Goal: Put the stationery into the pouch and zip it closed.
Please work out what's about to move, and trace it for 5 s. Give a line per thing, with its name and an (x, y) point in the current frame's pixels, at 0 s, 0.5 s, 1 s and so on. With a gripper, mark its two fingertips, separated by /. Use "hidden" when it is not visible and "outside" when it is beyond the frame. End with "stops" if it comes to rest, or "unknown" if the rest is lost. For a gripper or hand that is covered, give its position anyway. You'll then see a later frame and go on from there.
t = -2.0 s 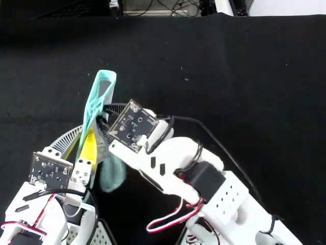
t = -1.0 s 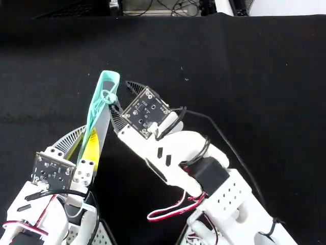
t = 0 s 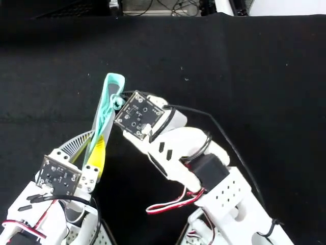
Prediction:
translucent zip pouch with mint trim: (100, 129) (104, 127) (108, 126) (111, 124) (113, 122) (114, 123) (110, 123) (94, 100) (79, 77) (93, 75) (118, 100)
left gripper: (96, 131)/(102, 134) (99, 132)/(105, 135) (102, 132)/(107, 135) (103, 131)/(109, 135) (104, 131)/(110, 134) (105, 131)/(110, 135) (100, 128)/(106, 132) (90, 92)/(96, 95) (80, 57)/(86, 59) (109, 57)/(115, 59) (120, 81)/(132, 81)
right gripper: (117, 103)/(121, 95) (130, 92)/(134, 87) (139, 84)/(143, 80) (140, 80)/(144, 76) (142, 77)/(146, 73) (148, 79)/(153, 74) (163, 91)/(173, 84) (176, 109)/(184, 105) (188, 127)/(196, 125) (193, 134)/(201, 133) (193, 133)/(201, 132)

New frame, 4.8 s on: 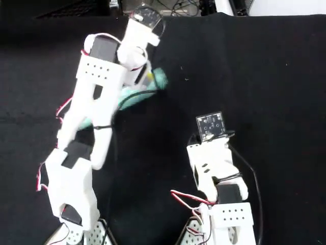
translucent zip pouch with mint trim: (115, 91) (121, 112) (125, 124) stops
left gripper: (141, 77)/(149, 78) (89, 87)/(106, 85) (56, 114)/(76, 112) (59, 148)/(71, 148) (65, 151)/(73, 152) (67, 151)/(73, 152) stops
right gripper: (193, 134)/(201, 133) (193, 132)/(201, 131) (193, 131)/(201, 131) (193, 131)/(201, 131) (195, 134)/(202, 133) (199, 140)/(206, 139) (203, 146)/(209, 145) (207, 148)/(213, 146) (212, 148)/(218, 147) (216, 148)/(222, 148) (215, 148)/(221, 147)

